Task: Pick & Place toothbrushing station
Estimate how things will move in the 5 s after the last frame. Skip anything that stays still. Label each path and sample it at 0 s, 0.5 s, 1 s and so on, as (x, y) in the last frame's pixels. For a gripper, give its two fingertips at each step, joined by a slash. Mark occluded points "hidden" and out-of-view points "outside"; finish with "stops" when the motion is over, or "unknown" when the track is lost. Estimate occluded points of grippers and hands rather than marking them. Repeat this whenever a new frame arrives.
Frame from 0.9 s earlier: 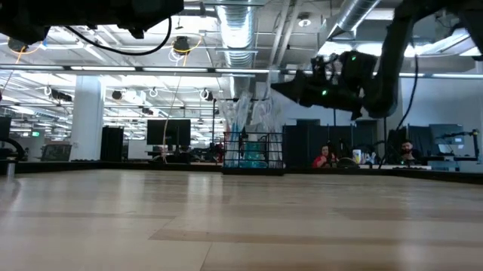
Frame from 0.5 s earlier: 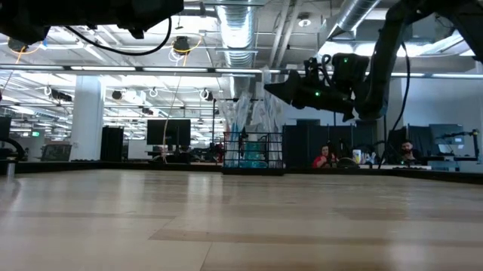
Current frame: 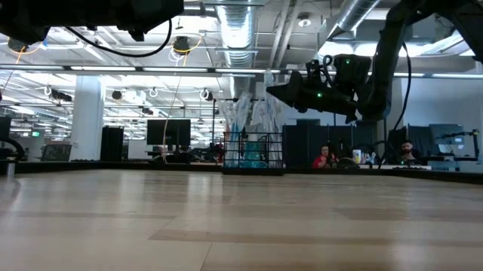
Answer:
toothbrush in clear wrapper: (271, 108) (269, 123) (272, 129) stops
robot's right gripper: (267, 89)/(267, 89) (266, 103)/(266, 103) (271, 113)/(271, 113) (274, 115)/(274, 115) (274, 115)/(276, 117) (275, 106)/(277, 110) (287, 90)/(288, 96) (289, 78)/(289, 84) (316, 54)/(316, 58) (355, 31)/(354, 33) (374, 54)/(374, 54)

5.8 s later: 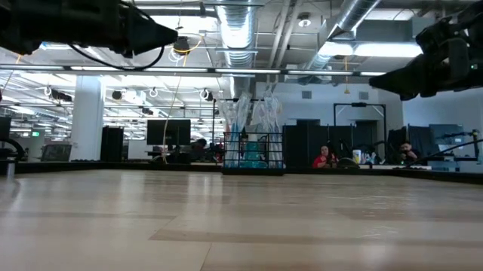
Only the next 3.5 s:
robot's left gripper: (177, 37)/(178, 34) (150, 38)/(149, 34) (142, 28)/(140, 23) (125, 32)/(121, 25) (126, 49)/(123, 44) (127, 61)/(123, 57) (131, 65)/(131, 61) (130, 67)/(131, 63)
robot's right gripper: (369, 83)/(369, 83) (367, 94)/(367, 94) (367, 100)/(367, 100) (366, 93)/(366, 93) stops

